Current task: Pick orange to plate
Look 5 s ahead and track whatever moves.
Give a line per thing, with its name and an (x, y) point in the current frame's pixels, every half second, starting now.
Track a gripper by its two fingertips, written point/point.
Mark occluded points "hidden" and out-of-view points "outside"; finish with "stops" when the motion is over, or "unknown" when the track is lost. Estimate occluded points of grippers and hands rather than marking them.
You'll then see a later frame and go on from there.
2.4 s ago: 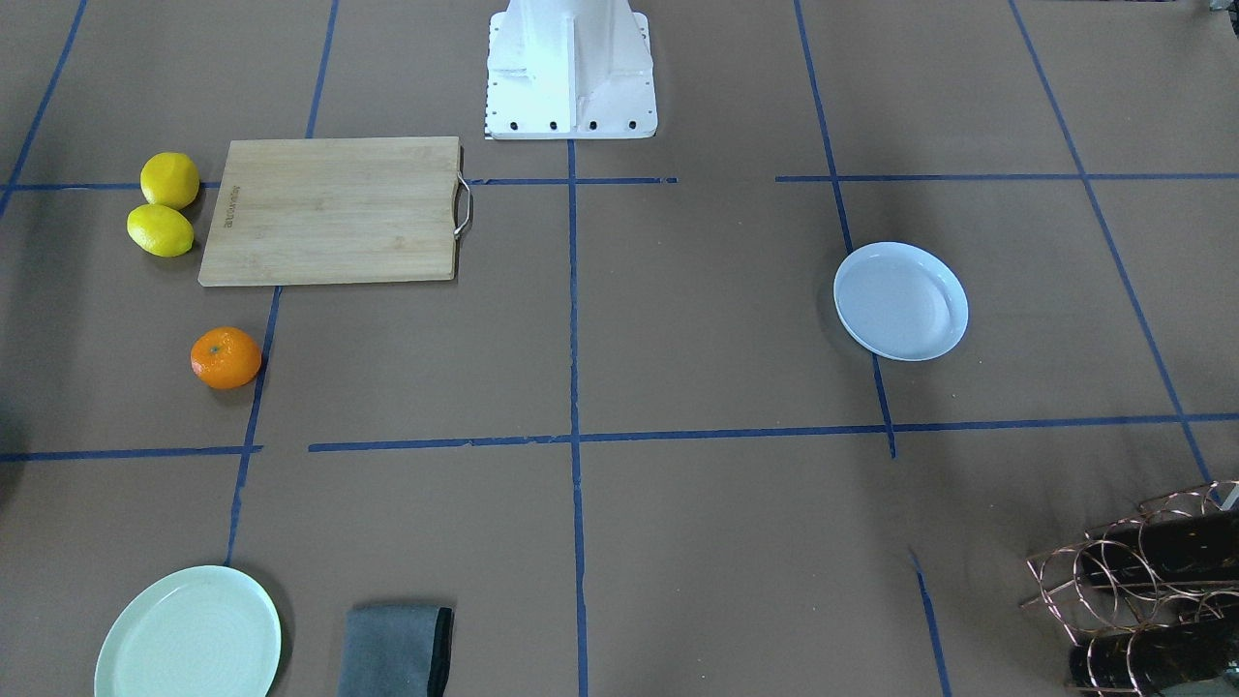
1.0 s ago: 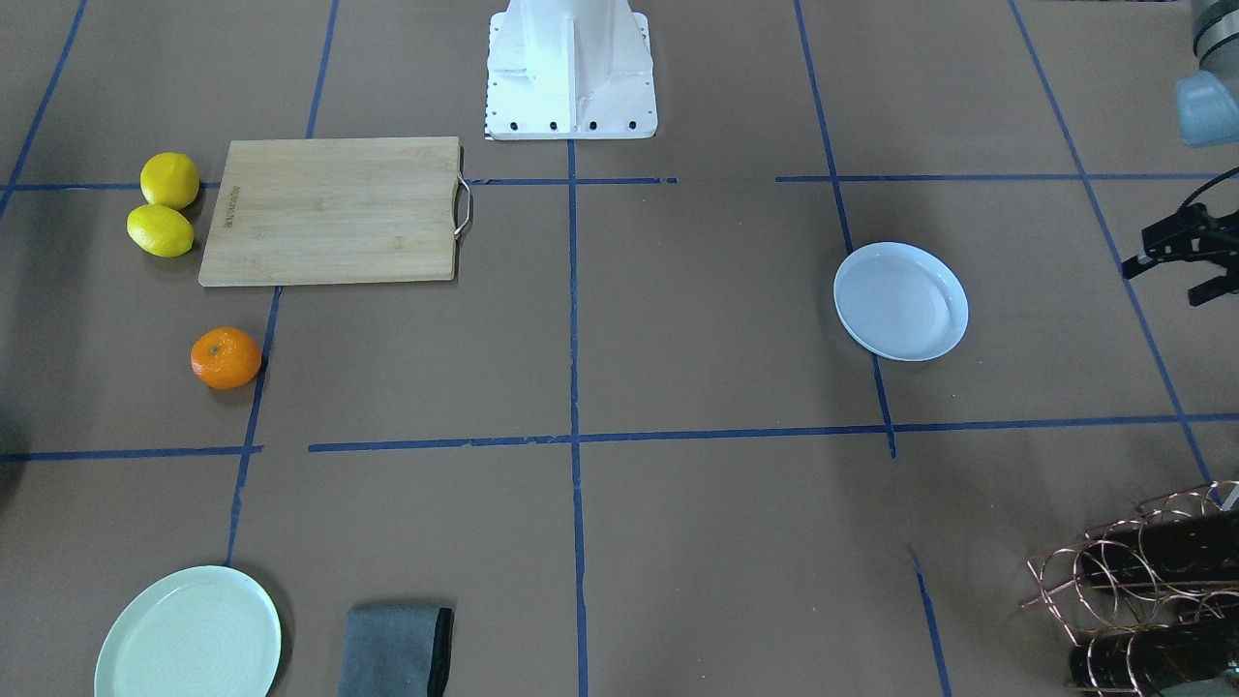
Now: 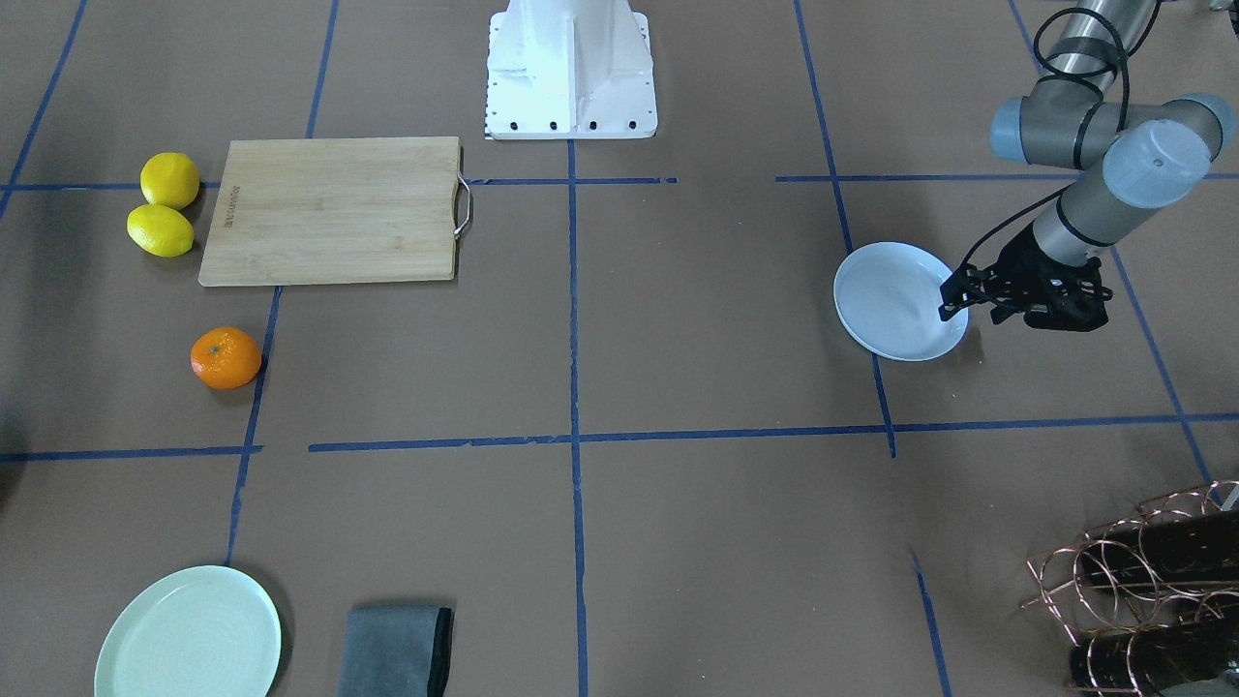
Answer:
pale blue plate: (900, 300) (900, 300) (809, 308) (706, 317) (603, 325) (572, 331) (561, 335) stops
robot's left gripper: (989, 320)/(939, 316) (963, 319)/(940, 317) (941, 316)/(940, 316) (820, 346)/(818, 346) (661, 322)/(659, 322) (626, 323)/(625, 323) (628, 324)/(606, 324) (662, 323)/(603, 322) stops
robot's right gripper: outside outside outside outside outside (2, 303)/outside (80, 320)/(7, 339) (202, 354)/(129, 359) (243, 353)/(169, 358) (259, 350)/(187, 356) (265, 353)/(194, 358)

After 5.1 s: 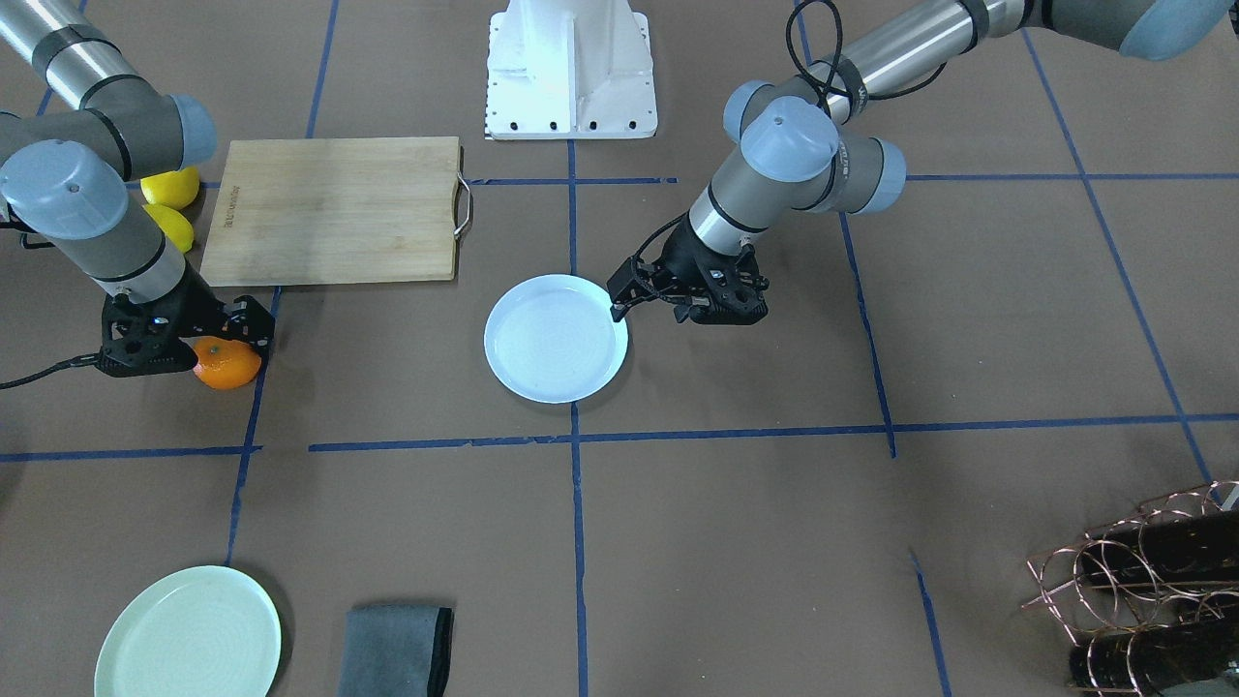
orange: (225, 358) (227, 358) (276, 351) (426, 327) (526, 314) (535, 320) (545, 326) stops
robot's left gripper: (670, 319)/(612, 317) (674, 318)/(616, 315) (677, 305)/(618, 300) (741, 284)/(683, 273) (768, 288)/(709, 276) (767, 289)/(709, 277) (766, 290)/(707, 278) (765, 290)/(706, 278) (765, 290)/(706, 278) (765, 291)/(707, 279) (783, 293)/(724, 280)
robot's right gripper: (266, 353)/(195, 359) (264, 366)/(199, 370) (301, 357)/(241, 362) (485, 317)/(429, 316) (572, 334)/(517, 328) (583, 353)/(529, 346) (585, 349)/(532, 341) (580, 350)/(528, 342) (584, 351)/(520, 342) (584, 329)/(516, 321) (491, 296)/(413, 290)

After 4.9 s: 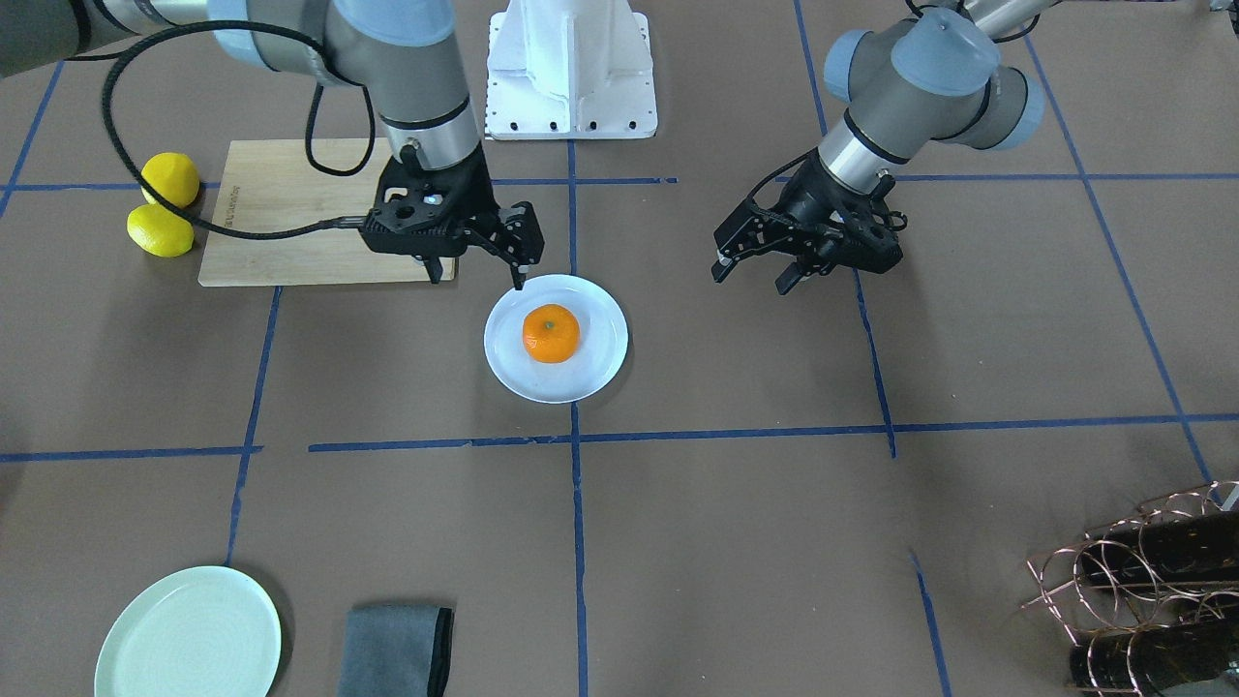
robot's left gripper: (772, 290)/(713, 278) (903, 314)/(839, 297) (1168, 319)/(1085, 296) outside outside outside outside outside stops
robot's right gripper: (522, 293)/(446, 286) (309, 331)/(221, 333) (52, 350)/outside outside outside outside outside outside outside outside outside

